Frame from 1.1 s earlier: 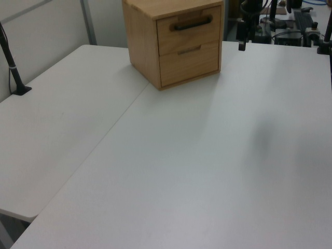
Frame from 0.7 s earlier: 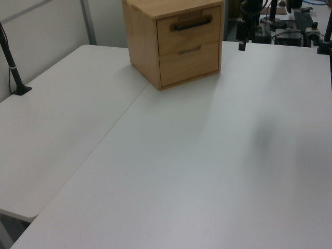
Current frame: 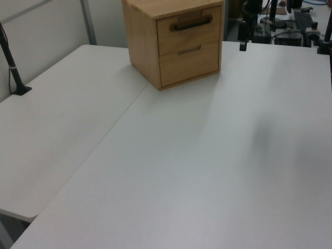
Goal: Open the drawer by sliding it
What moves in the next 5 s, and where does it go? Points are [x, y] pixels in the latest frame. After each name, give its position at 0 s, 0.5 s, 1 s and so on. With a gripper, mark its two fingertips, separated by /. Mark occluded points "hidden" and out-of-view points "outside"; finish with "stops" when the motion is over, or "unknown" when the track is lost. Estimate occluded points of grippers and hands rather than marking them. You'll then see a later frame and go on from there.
wooden drawer with black handle: [181, 26] [181, 26] [181, 26] [181, 26] [181, 26] [181, 26] [182, 27] [186, 30] [190, 35] [191, 38] [192, 38]
gripper: [249, 41]/[243, 51] [227, 35]/[228, 48] [212, 18]/[218, 34] [198, 25]/[204, 42] [195, 19]/[201, 35] [194, 25]/[197, 31] [194, 25]/[196, 29] [200, 29]/[202, 33] [204, 35]/[206, 38] [205, 38]/[207, 42] [206, 35]/[212, 47]

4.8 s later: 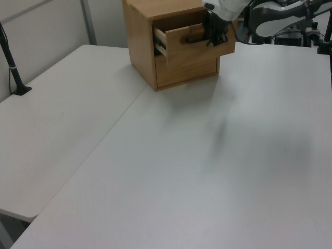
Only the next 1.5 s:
gripper: [204, 38]/[208, 45] [214, 29]/[224, 48] [235, 34]/[235, 48] [257, 27]/[250, 37]

